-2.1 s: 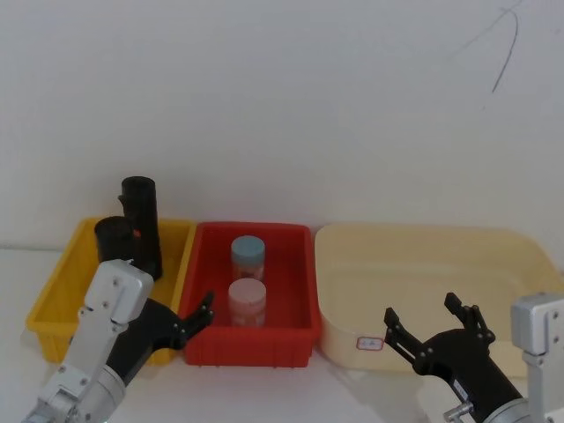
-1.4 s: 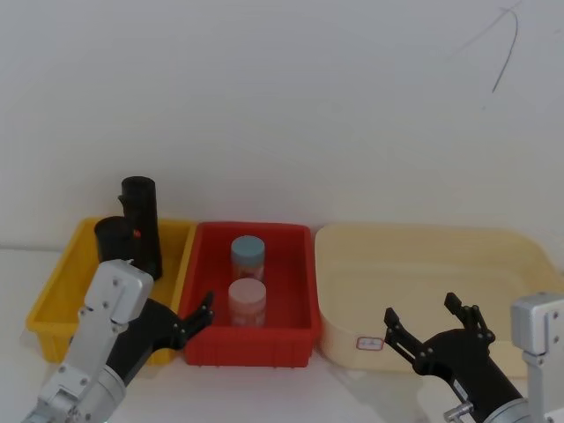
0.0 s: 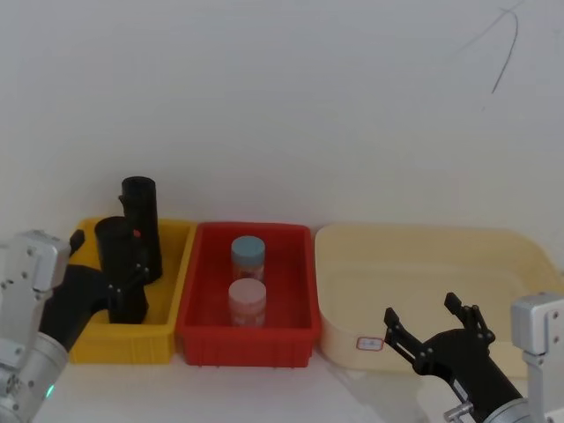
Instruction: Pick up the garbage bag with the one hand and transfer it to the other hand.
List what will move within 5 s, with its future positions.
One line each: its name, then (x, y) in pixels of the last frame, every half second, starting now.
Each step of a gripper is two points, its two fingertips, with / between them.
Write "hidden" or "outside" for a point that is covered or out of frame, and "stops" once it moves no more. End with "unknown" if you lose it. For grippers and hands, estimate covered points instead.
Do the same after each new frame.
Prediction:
black garbage bag roll: (122, 271) (122, 271) (122, 271) (122, 271) (130, 263) (149, 230) (197, 191) (262, 184) (324, 203) (365, 228) (376, 239)
robot's left gripper: (87, 233)/(147, 253) (83, 224)/(142, 239) (87, 220)/(143, 233) (104, 223)/(150, 232) (126, 223)/(154, 228) (147, 182)/(174, 191) (199, 136)/(227, 150) (272, 130)/(297, 147) (344, 153)/(367, 172) (384, 180)/(405, 199) (393, 189)/(413, 208)

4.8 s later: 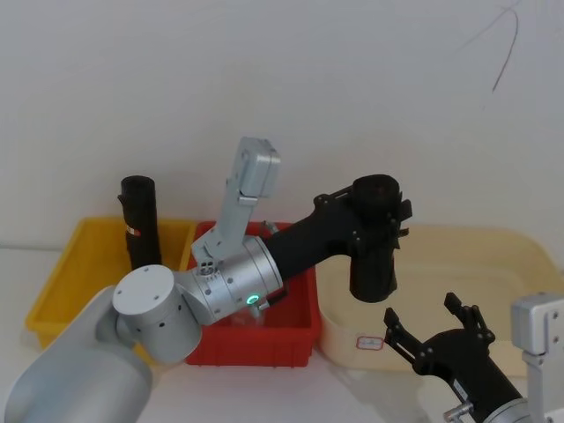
black garbage bag roll: (375, 238) (377, 241) (379, 244) (380, 245) (380, 245) (378, 244) (379, 241) (400, 232) (443, 224) (450, 262) (448, 291)
robot's left gripper: (391, 187)/(411, 206) (395, 191)/(415, 210) (396, 193)/(416, 211) (396, 193)/(417, 212) (396, 193)/(417, 212) (396, 193)/(417, 212) (395, 192)/(418, 213) (386, 185)/(426, 221) (386, 185)/(426, 221) (386, 185)/(426, 222) (359, 169)/(400, 203)
robot's right gripper: (386, 312)/(443, 296) (379, 309)/(436, 291) (358, 301)/(414, 279) (342, 289)/(397, 267) (330, 275)/(382, 253) (334, 268)/(365, 255) (340, 262)/(366, 251) (359, 253)/(385, 244) (407, 242)/(433, 236) (427, 247)/(469, 240) (411, 236)/(465, 226)

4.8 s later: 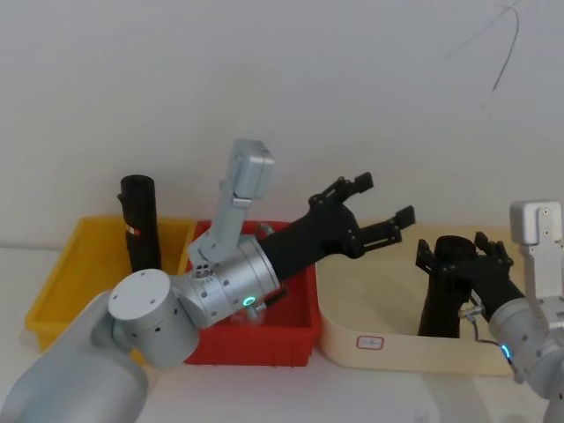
small jar with pink lid: (248, 304) (248, 304) (248, 304) (248, 304) (248, 304) (248, 304) (248, 304) (248, 304) (250, 301) (251, 298) (279, 280)
robot's left gripper: (377, 179)/(417, 215) (323, 151)/(368, 184) (281, 135)/(328, 166) (246, 121)/(296, 151) (224, 111)/(276, 140) (217, 107)/(270, 136) stops
robot's right gripper: (420, 244)/(474, 236) (396, 222)/(451, 209) (365, 210)/(419, 193) (309, 240)/(360, 217) (256, 271)/(304, 243) (222, 295)/(268, 261) (215, 303)/(258, 269) (223, 302)/(266, 268) (222, 307)/(263, 273) (228, 303)/(256, 279) (238, 275)/(267, 253)

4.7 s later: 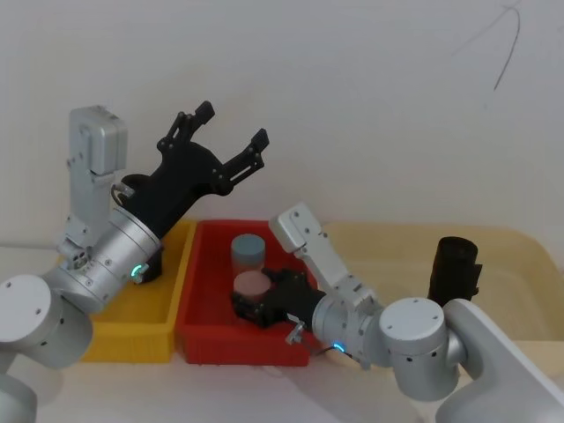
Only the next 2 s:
small jar with pink lid: (252, 297) (297, 268) (342, 240) (370, 263) (374, 279)
robot's right gripper: (231, 296)/(259, 273) (250, 252)/(281, 232) (321, 212)/(354, 195) (355, 237)/(394, 218) (360, 249)/(408, 225)

